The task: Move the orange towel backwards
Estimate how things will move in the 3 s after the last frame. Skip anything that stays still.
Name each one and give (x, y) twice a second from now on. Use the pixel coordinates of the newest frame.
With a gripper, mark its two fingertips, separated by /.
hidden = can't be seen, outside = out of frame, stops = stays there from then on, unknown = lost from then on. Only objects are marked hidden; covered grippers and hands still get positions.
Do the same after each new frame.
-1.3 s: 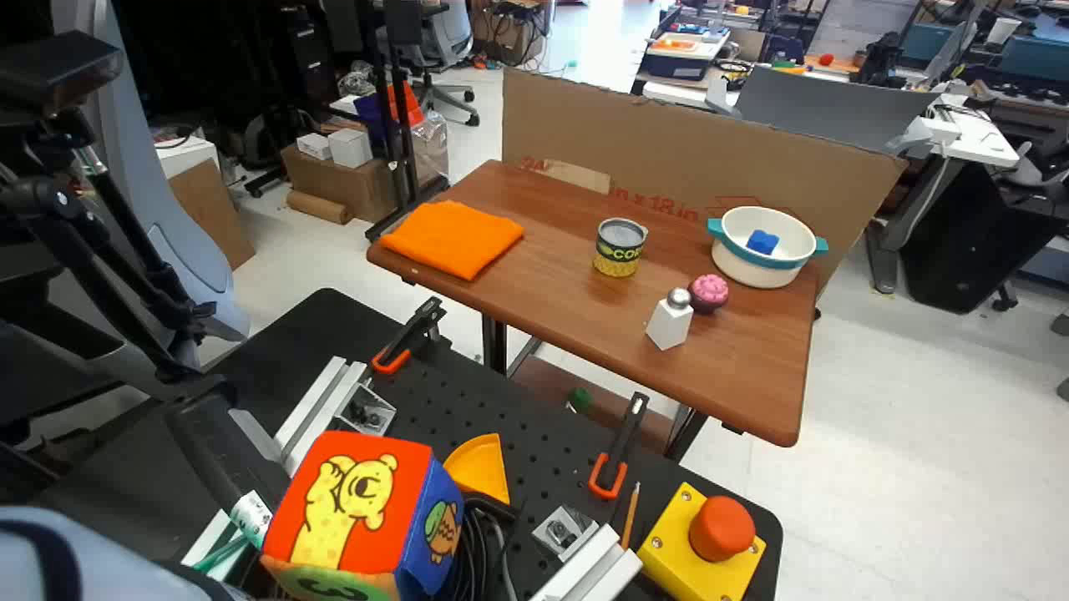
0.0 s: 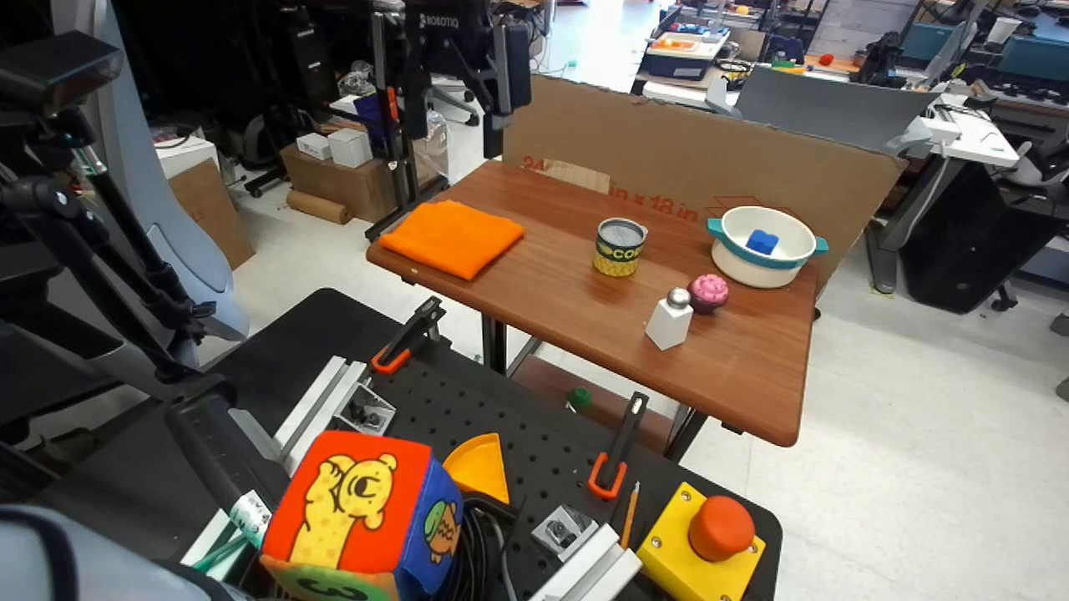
orange towel: (453, 237) (453, 237) (453, 237) (468, 225) (483, 212) (494, 205) (501, 203)
black robot gripper: (413, 130)/(493, 155) (417, 197)/(496, 225) (426, 215)/(493, 242) (445, 212)/(507, 237) (465, 208)/(521, 232) (476, 202)/(527, 224) (481, 193)/(529, 215)

